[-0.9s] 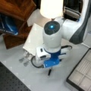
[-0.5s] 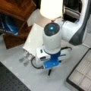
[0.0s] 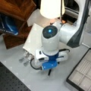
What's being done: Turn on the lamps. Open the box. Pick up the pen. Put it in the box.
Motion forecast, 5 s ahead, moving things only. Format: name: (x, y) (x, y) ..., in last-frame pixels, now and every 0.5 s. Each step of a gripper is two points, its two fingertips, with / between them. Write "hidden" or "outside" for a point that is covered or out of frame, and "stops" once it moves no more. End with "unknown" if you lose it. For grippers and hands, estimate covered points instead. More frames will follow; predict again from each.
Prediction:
black pen: (51, 68) (51, 68) (51, 68) (51, 68) (52, 68) (53, 68) (54, 69) (57, 65) (64, 64) (70, 63) (77, 61)
gripper: (46, 66)/(58, 63) (46, 67)/(58, 64) (46, 68)/(58, 65) (46, 69)/(58, 66) (49, 68)/(55, 67) (51, 68)/(53, 68) (52, 68)/(54, 68) (57, 64)/(58, 64) (60, 58)/(62, 59) (69, 57)/(71, 57) (76, 59)/(78, 60)

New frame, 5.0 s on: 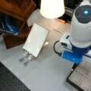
black pen: (77, 61) (81, 65) (85, 68) (89, 72) (89, 75) (89, 77) stops
gripper: (76, 59)/(78, 60) (82, 63)/(84, 64) (87, 66)/(89, 68) (89, 69)/outside outside (89, 71)/outside (85, 67)/outside (82, 61)/outside (70, 54)/(83, 63) (57, 44)/(69, 51) (52, 41)/(63, 48)

